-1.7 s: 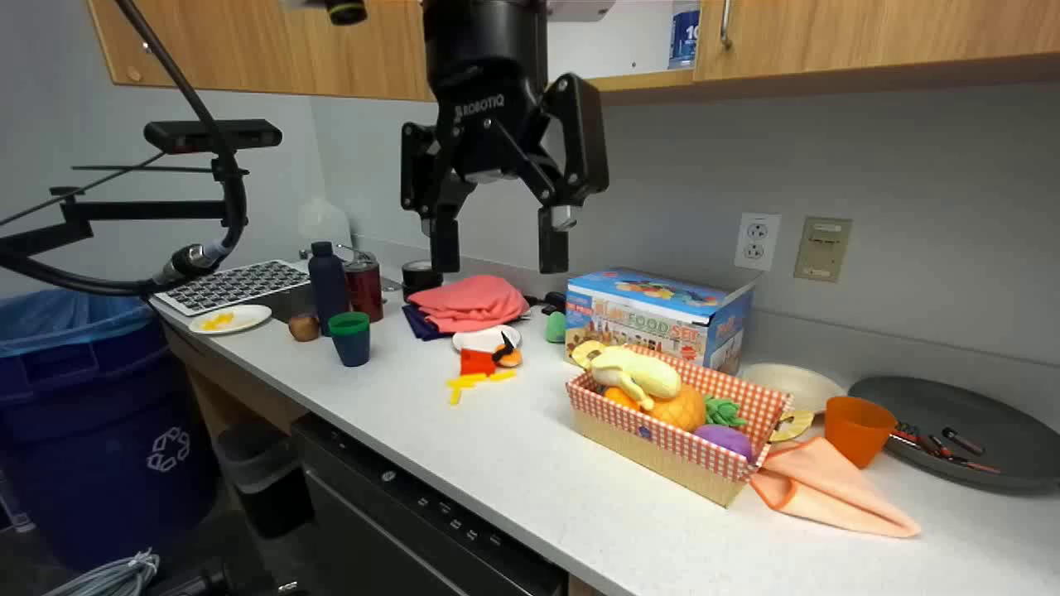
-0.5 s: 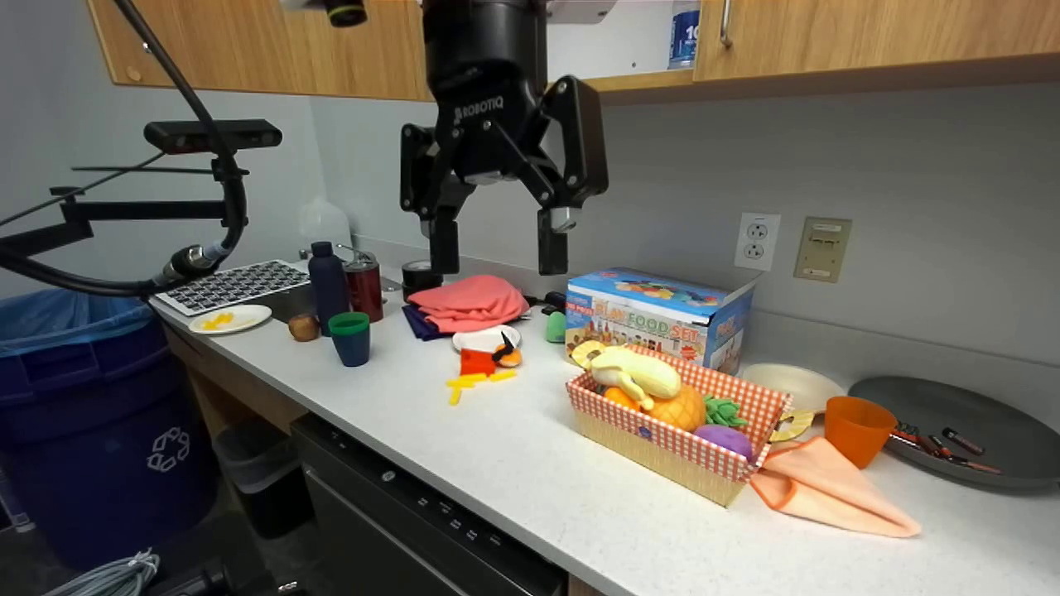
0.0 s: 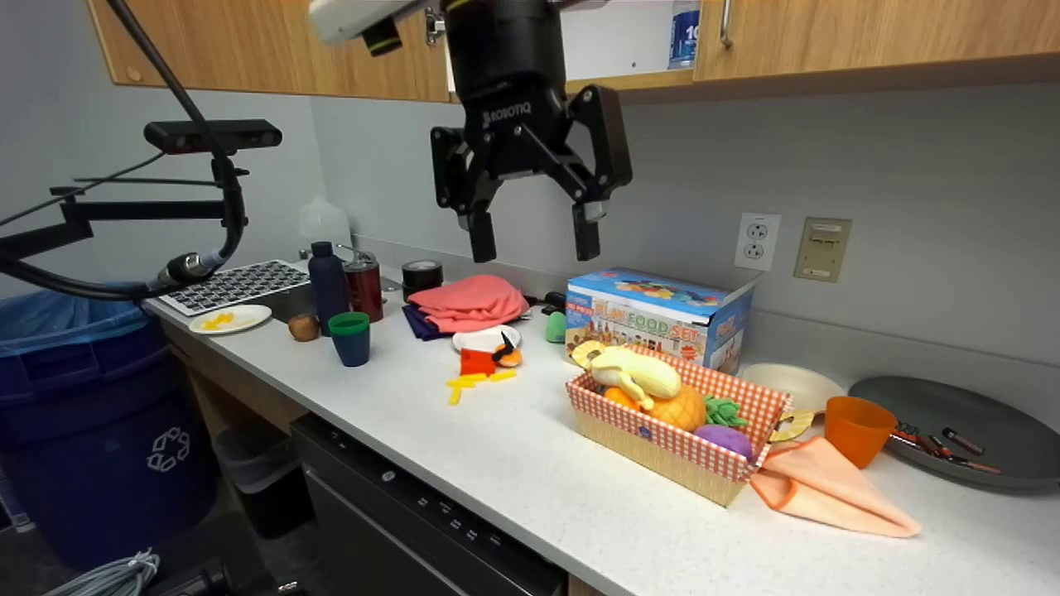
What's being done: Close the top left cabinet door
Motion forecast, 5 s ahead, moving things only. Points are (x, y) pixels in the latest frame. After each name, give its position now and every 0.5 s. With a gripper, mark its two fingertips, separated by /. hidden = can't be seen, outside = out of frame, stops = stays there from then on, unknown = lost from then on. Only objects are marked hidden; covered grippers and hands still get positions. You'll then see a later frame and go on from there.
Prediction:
gripper: (586, 258)/(491, 262) (602, 255)/(505, 264) (597, 251)/(501, 260) (557, 225)/(464, 234) (550, 220)/(458, 231) (496, 166)/(408, 187) (428, 96)/(343, 123) (387, 71)/(302, 95) (389, 75)/(303, 98) (391, 65)/(306, 85) (374, 64)/(281, 75)

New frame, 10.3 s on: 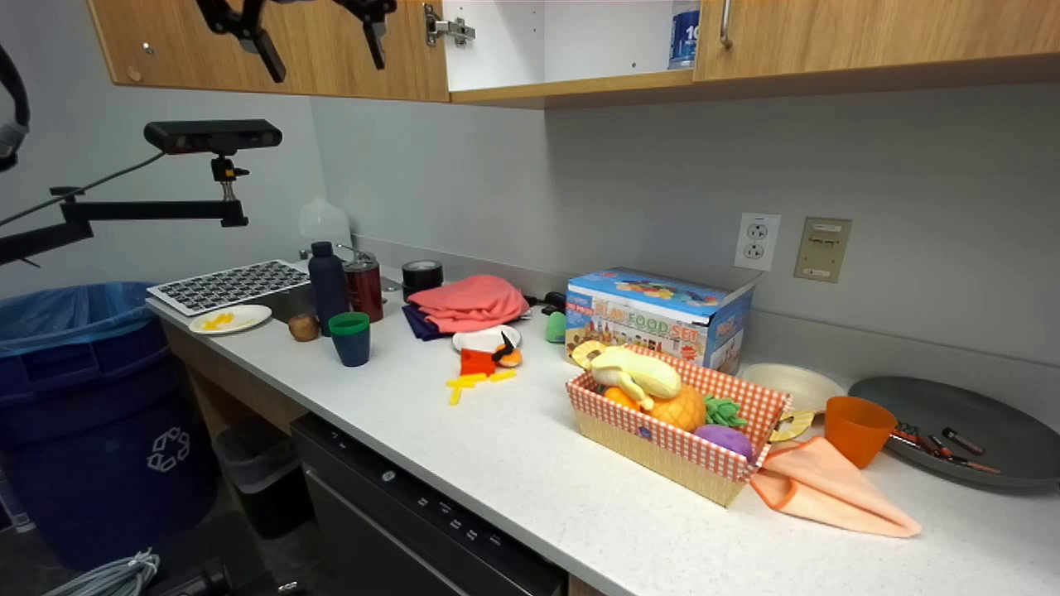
gripper: (378, 64)/(287, 77) (378, 64)/(287, 77) (378, 64)/(287, 77) (376, 65)/(284, 77) (325, 57)/(233, 61) (262, 58)/(165, 59) (174, 46)/(64, 40) (148, 20)/(42, 18) (183, 3)/(90, 3) outside outside

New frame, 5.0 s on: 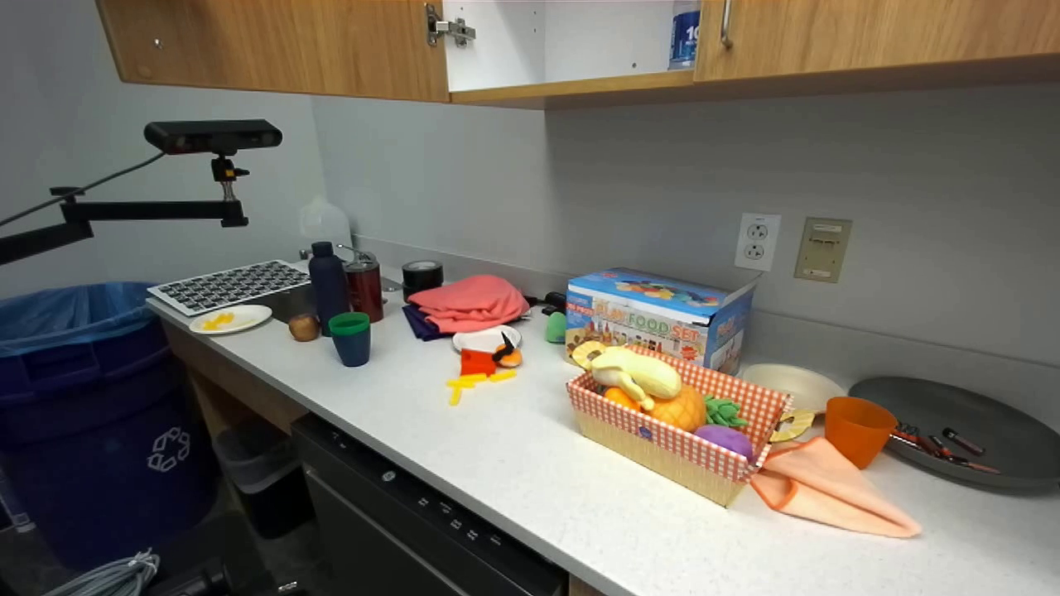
wooden cabinet door: (282, 46) (311, 45) (344, 43) (394, 41) (409, 41) (416, 41) (421, 41) (419, 41) (445, 41) (464, 41) (476, 42)

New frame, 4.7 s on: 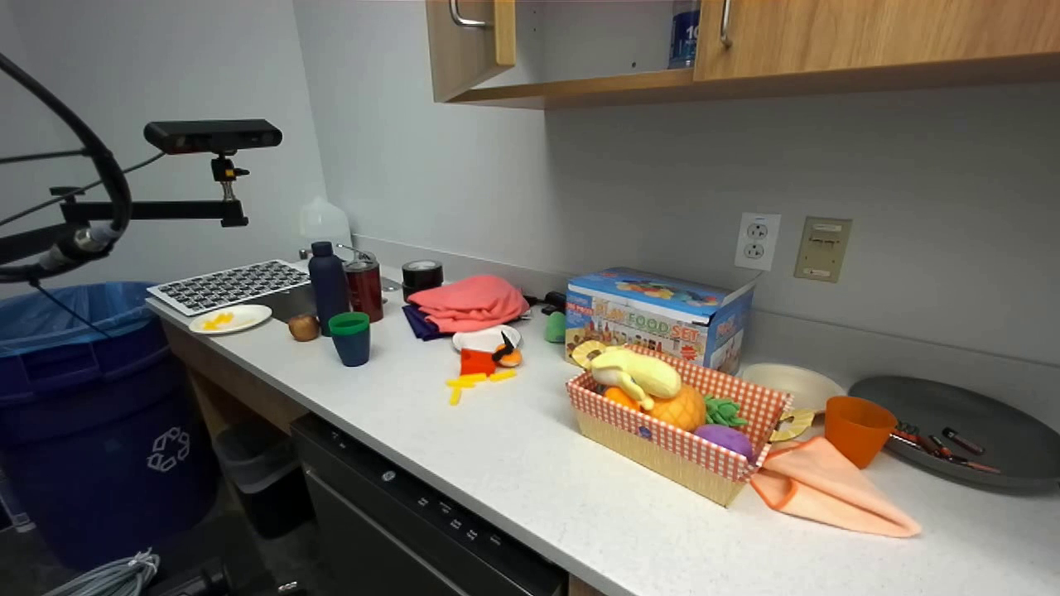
wooden cabinet door: (469, 41) (482, 42) (495, 43) (509, 44) (521, 45) (531, 45) (528, 45) (498, 44) (468, 42) stops

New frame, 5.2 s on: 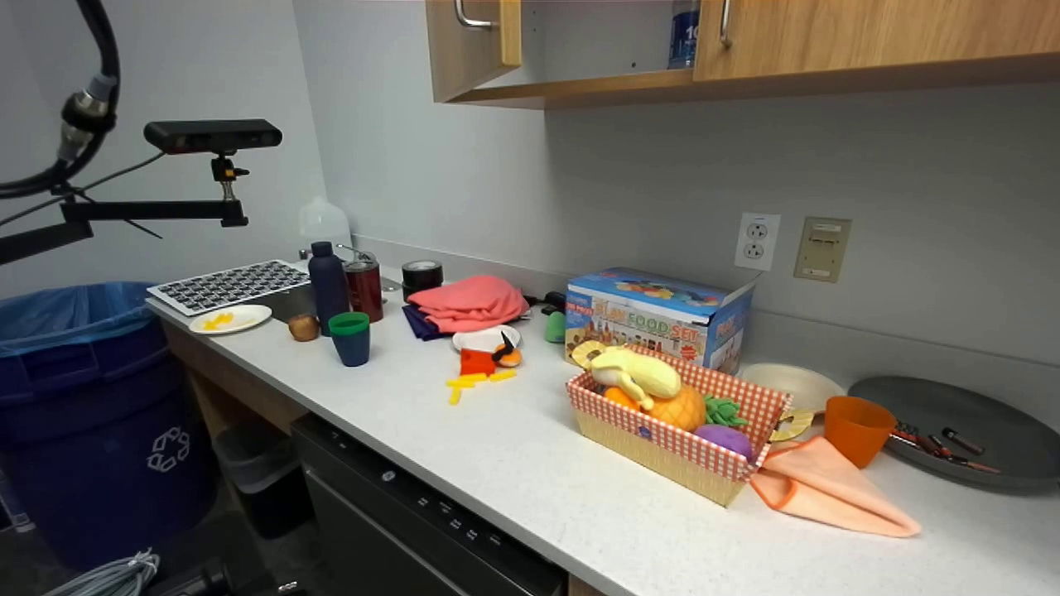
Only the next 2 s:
wooden cabinet door: (470, 41) (499, 43) (528, 45) (543, 46) (558, 46)

